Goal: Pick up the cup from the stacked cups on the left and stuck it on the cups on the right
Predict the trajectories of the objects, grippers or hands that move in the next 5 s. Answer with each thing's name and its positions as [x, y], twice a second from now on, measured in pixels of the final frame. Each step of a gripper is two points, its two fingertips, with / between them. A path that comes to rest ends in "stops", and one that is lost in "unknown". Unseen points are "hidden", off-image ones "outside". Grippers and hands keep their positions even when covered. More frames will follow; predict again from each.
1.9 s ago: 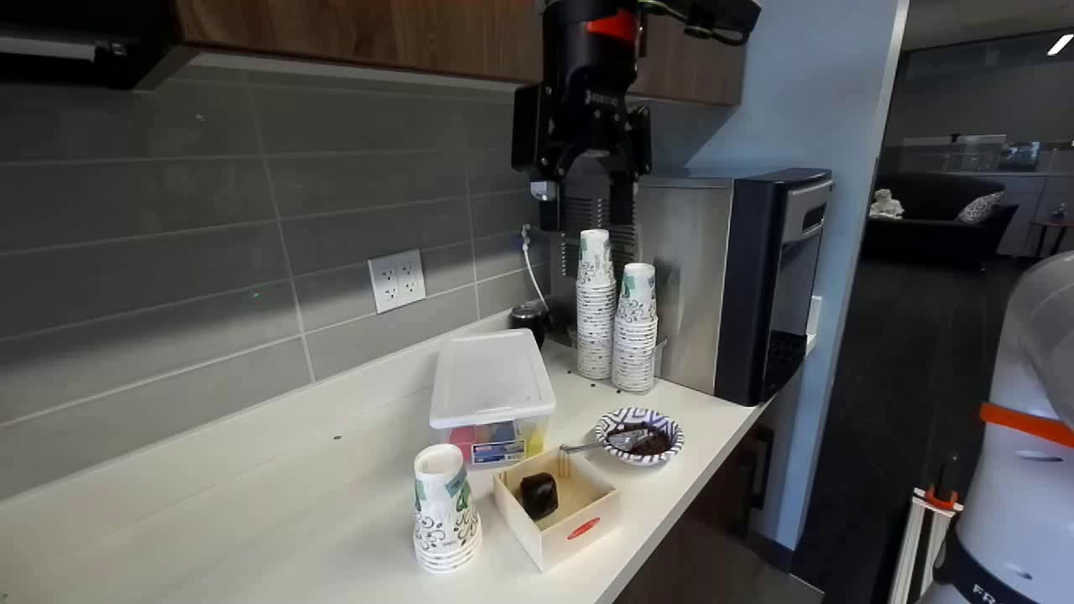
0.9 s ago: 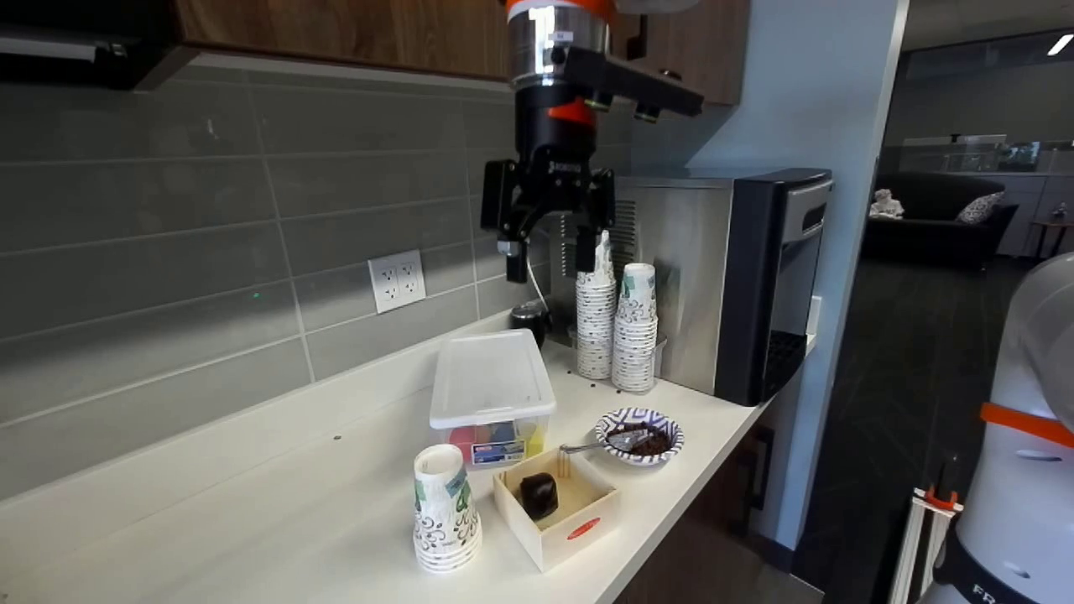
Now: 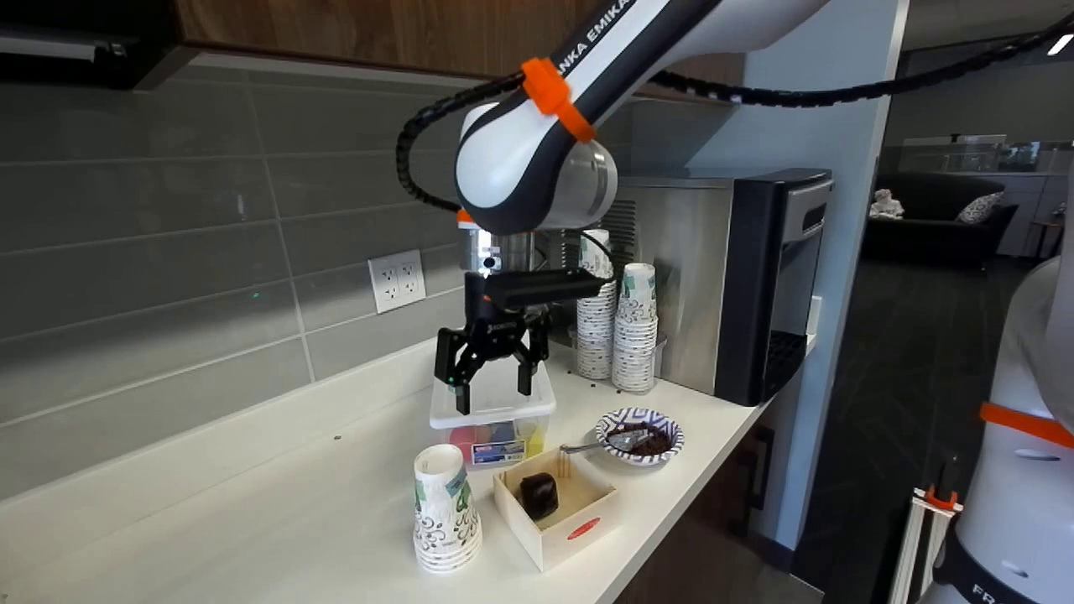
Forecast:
patterned paper cup: [443, 498] [443, 498] [445, 498] [453, 498] [440, 507] [427, 472] [433, 423] [497, 343] [575, 277] [626, 245] [637, 237]
short stack of patterned paper cups: [446, 515] [446, 515] [448, 515] [454, 517] [436, 528] [425, 540] stops
gripper: [522, 392]/[466, 410] [510, 420]/[456, 440] [497, 442]/[455, 459] [476, 459]/[465, 463] [468, 465]/[466, 466] [447, 435]/[444, 437] [458, 383]/[455, 384] [524, 304]/[521, 305] [611, 250]/[608, 250] [658, 223]/[656, 223] [671, 213]/[669, 213]

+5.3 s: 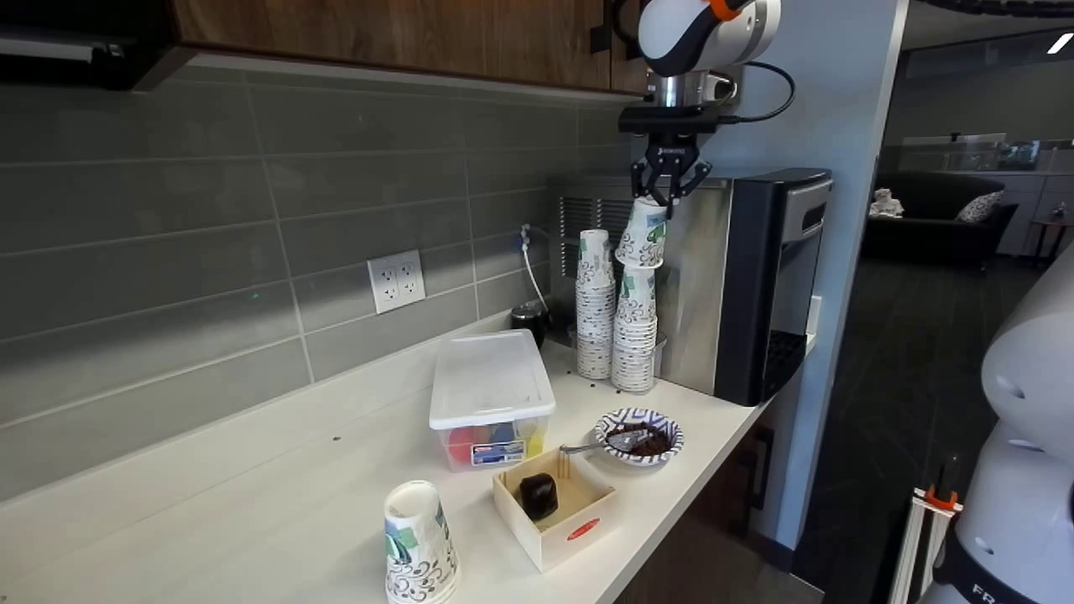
patterned paper cup: [643, 233] [635, 237] [628, 242] [575, 233] [437, 235] [637, 243] [644, 248] [644, 248] [638, 252] [638, 266] [636, 274]
short stack of patterned paper cups: [420, 545] [420, 545] [420, 545] [349, 546] [174, 547] [420, 545] stops
gripper: [670, 218]/[667, 217] [658, 227]/[655, 226] [651, 230]/[649, 229] [657, 221]/[655, 220] [663, 228]/[661, 228] [655, 231]/[654, 231] [663, 236]/[662, 236] [664, 233]/[662, 232] [657, 235]/[655, 235] [657, 237]/[652, 235] [665, 231]/[641, 226]

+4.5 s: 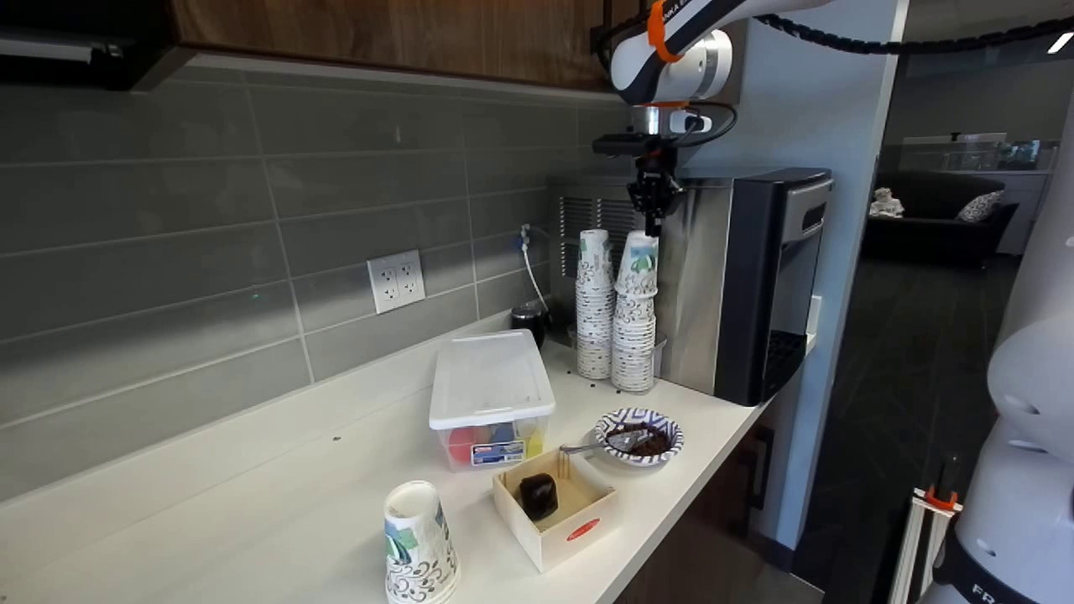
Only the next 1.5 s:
patterned paper cup: [638, 265] [636, 274] [635, 283] [634, 289]
gripper: [657, 236]/[653, 235] [665, 232]/[641, 227] [671, 223]/[637, 215] [687, 236]/[647, 228]

